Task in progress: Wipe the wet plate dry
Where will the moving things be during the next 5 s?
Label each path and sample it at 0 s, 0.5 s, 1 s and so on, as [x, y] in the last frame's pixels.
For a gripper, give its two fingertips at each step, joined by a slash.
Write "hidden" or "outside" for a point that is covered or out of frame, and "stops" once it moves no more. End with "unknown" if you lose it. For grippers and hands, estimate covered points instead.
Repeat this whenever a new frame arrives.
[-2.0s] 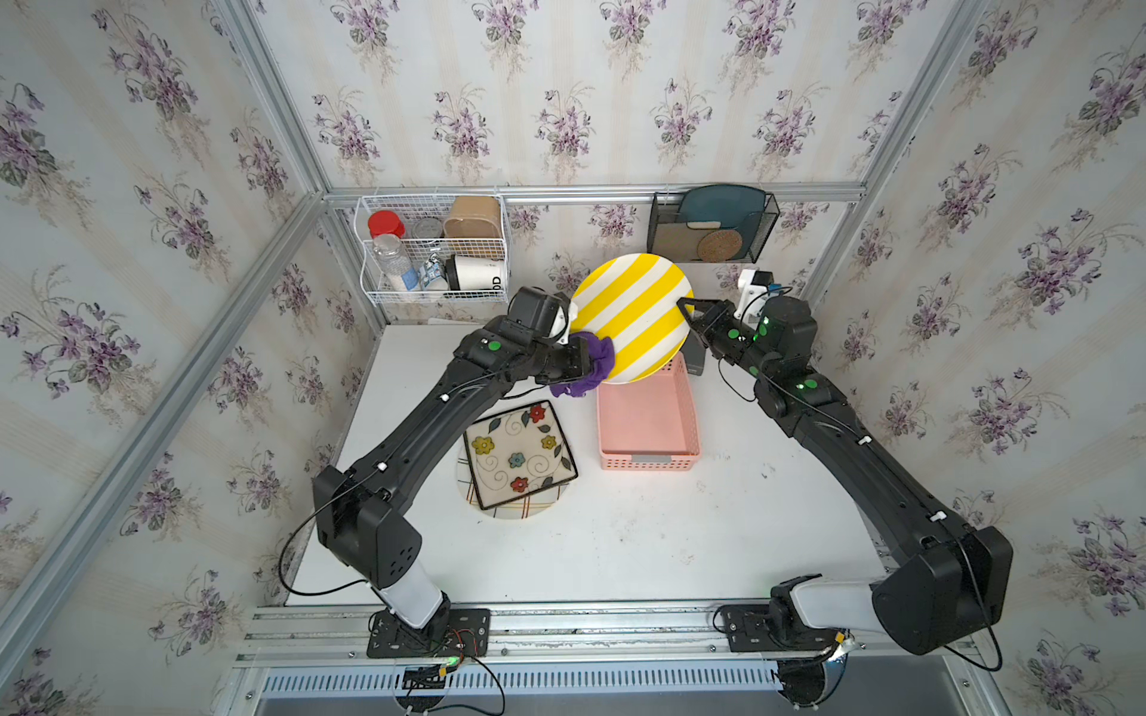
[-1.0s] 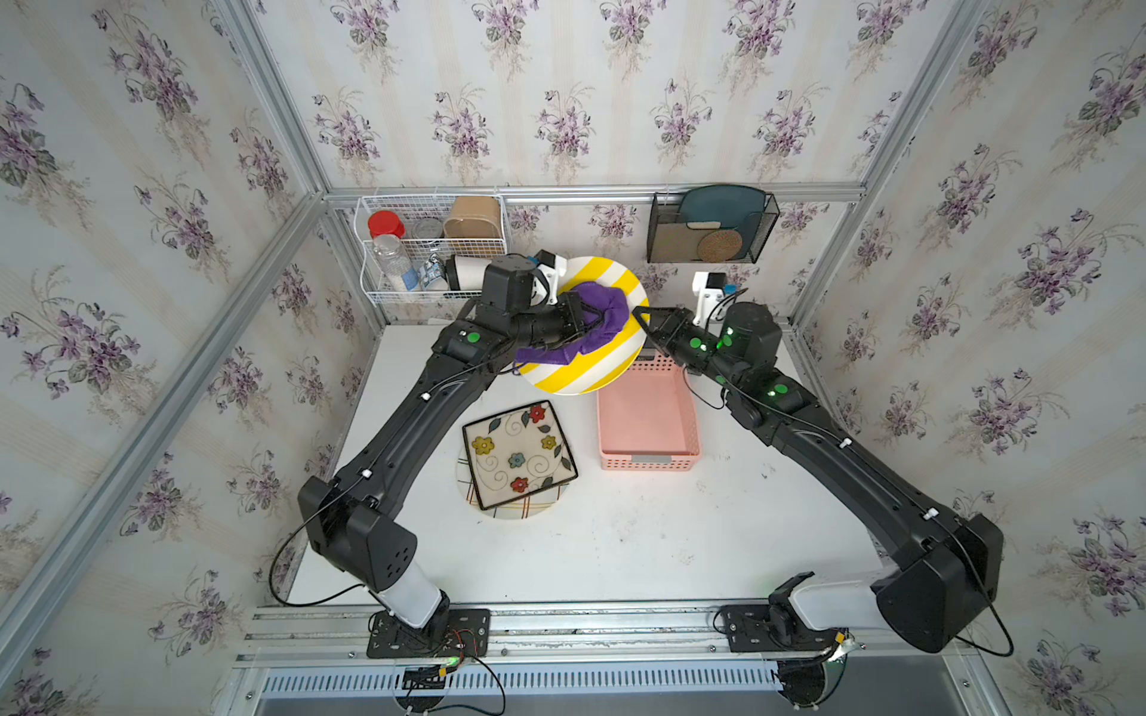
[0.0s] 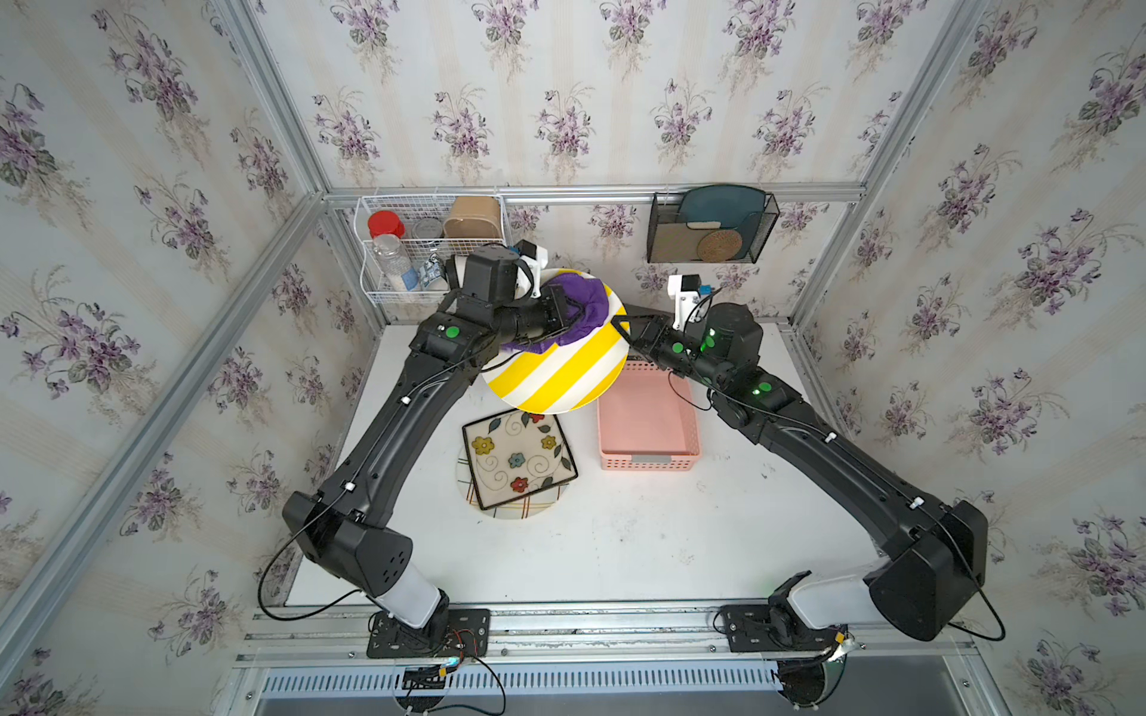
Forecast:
yellow and white striped plate: [555, 342] [592, 310] [628, 277] [654, 244] [664, 209] [647, 187] [632, 186] [638, 188] [621, 235] [605, 281] [601, 297]
purple cloth: [564, 311] [545, 303] [525, 294] [532, 277] [579, 251] [616, 229] hidden [659, 291] [632, 313] [605, 336] [576, 326]
robot's left gripper: [575, 308]/[578, 307] [551, 295]/[554, 293] [587, 294]/[589, 293] [547, 246]/[548, 244] [610, 189]/[608, 186] [608, 177]/[606, 174] [623, 179]/[620, 175] [649, 270]/[648, 267] [582, 283]/[585, 282] [632, 334]/[635, 334] [601, 296]/[604, 296]
robot's right gripper: [614, 319]/[616, 320] [610, 315]/[612, 317] [612, 318]/[614, 319] [728, 246]/[727, 248] [671, 240]/[670, 241] [693, 231]/[691, 233] [714, 217]/[712, 218] [732, 188]/[730, 189] [680, 265]/[680, 267] [657, 264]/[658, 266] [620, 284]/[621, 285]

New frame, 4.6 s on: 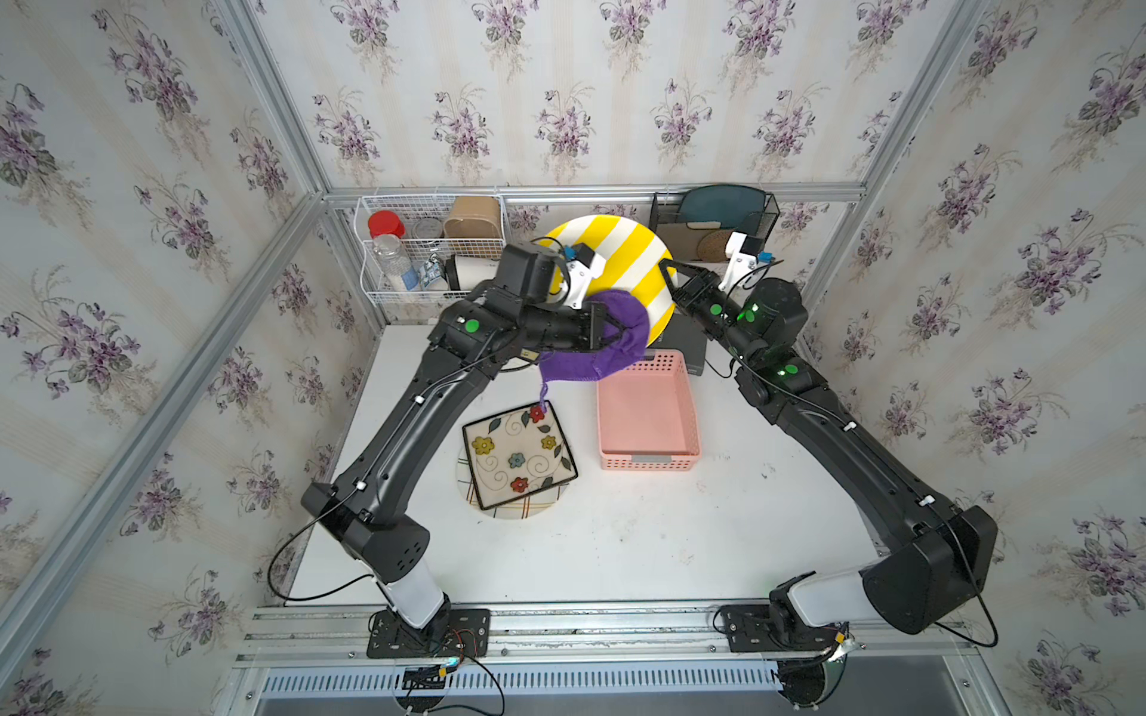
yellow and white striped plate: [602, 290] [601, 299] [600, 308] [666, 261] [636, 260] [680, 199] [666, 172] [677, 181] [655, 225] [603, 292] [584, 315]
purple cloth: [600, 340] [571, 322] [541, 304] [530, 286] [584, 218] [655, 249] [668, 261] [639, 277] [596, 294] [554, 304] [541, 302]
robot's left gripper: [613, 327]/[616, 327] [569, 286]/[572, 285] [542, 284]/[545, 282] [542, 259]/[543, 256] [594, 195]/[593, 192] [639, 196]/[638, 193] [663, 221]/[662, 218] [646, 222]/[645, 219] [592, 253]/[591, 251] [596, 306]/[599, 305] [594, 289]/[597, 288]
robot's right gripper: [666, 260]/[667, 262] [640, 283]/[641, 285] [663, 280]/[664, 281] [741, 249]/[741, 250] [701, 249]/[700, 251] [747, 204]/[745, 206] [736, 179]/[734, 180] [706, 190]/[704, 191] [726, 237]/[726, 239] [645, 279]/[646, 281] [632, 279]/[633, 281]

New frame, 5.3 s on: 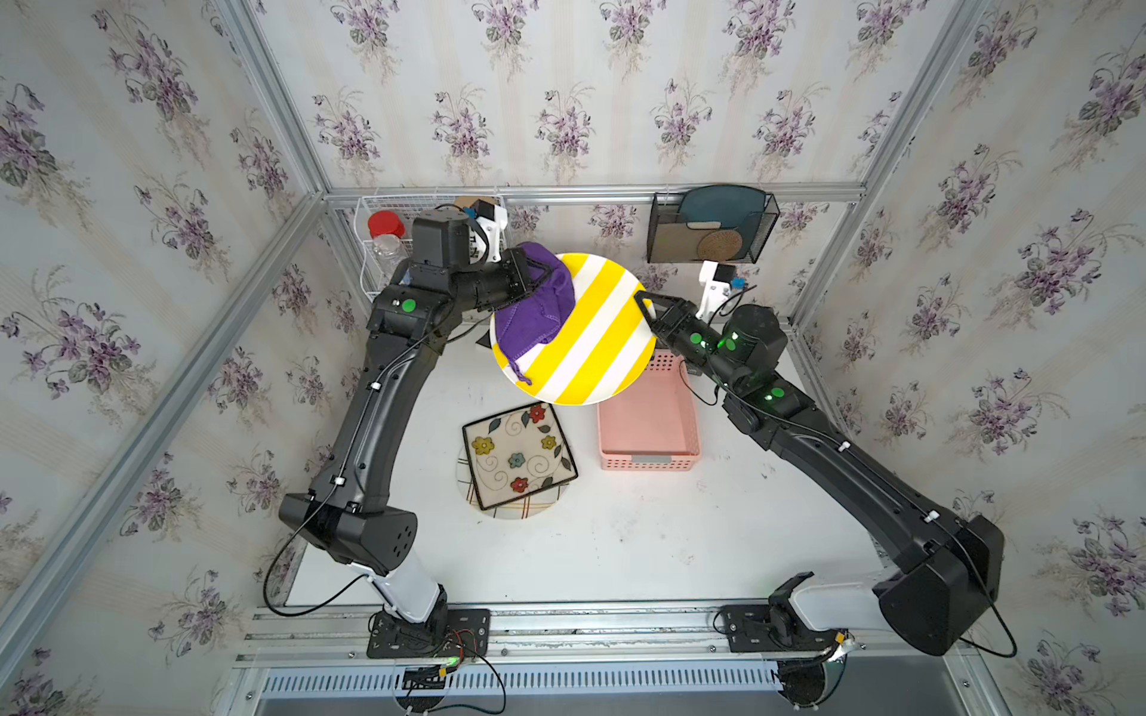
yellow and white striped plate: [573, 329] [588, 330] [590, 321] [580, 324] [562, 322] [584, 264] [606, 205] [617, 212] [610, 317] [537, 423] [517, 450]
purple cloth: [534, 301] [545, 302] [590, 327] [600, 349] [546, 292] [574, 270] [601, 249] [579, 254] [483, 297] [444, 380] [426, 411]
robot's left gripper: [551, 272]/[554, 270] [547, 270]/[549, 268] [623, 310]/[625, 310] [627, 329]/[630, 329] [572, 265]/[574, 264] [525, 234]/[524, 231] [570, 165]/[566, 162] [600, 205]/[597, 202] [481, 265]/[482, 262] [443, 372]/[446, 370] [430, 388]/[433, 385]
robot's right gripper: [637, 294]/[638, 295] [666, 287]/[667, 289] [667, 277]/[668, 278] [644, 282]/[645, 284] [628, 281]/[629, 282] [712, 236]/[712, 237] [669, 214]/[667, 215] [716, 167]/[713, 168] [670, 302]/[671, 303] [568, 392]/[570, 393] [558, 415]/[560, 415]

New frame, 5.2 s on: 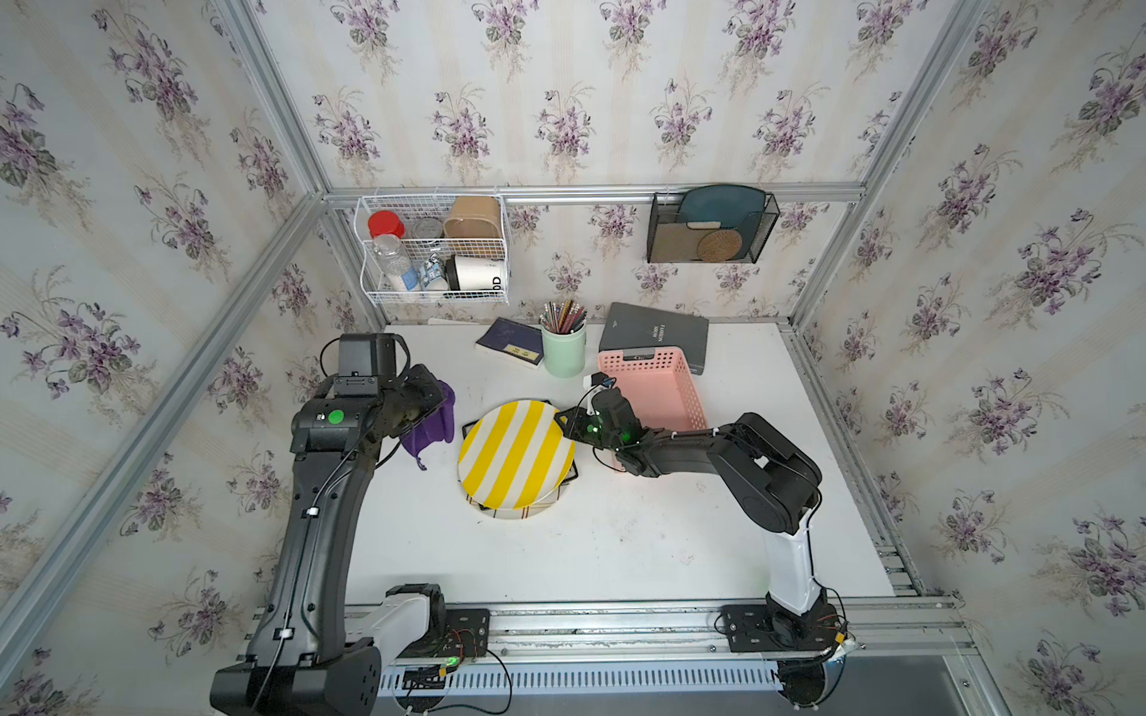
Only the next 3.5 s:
purple cloth: [426, 419] [441, 402] [457, 385] [471, 394] stops
robot's left gripper: [435, 394]/[437, 391] [446, 398]/[448, 395] [463, 363]/[466, 361] [452, 367]/[487, 345] [438, 381]/[478, 365] [405, 437]/[453, 428] [410, 434]/[456, 425] [418, 416]/[464, 411]
robot's right gripper: [556, 417]/[561, 419] [547, 397]/[572, 403] [551, 361]/[577, 366] [560, 364]/[587, 370] [626, 349]/[658, 358] [759, 407]/[802, 430] [741, 410]/[785, 424] [743, 409]/[788, 420]

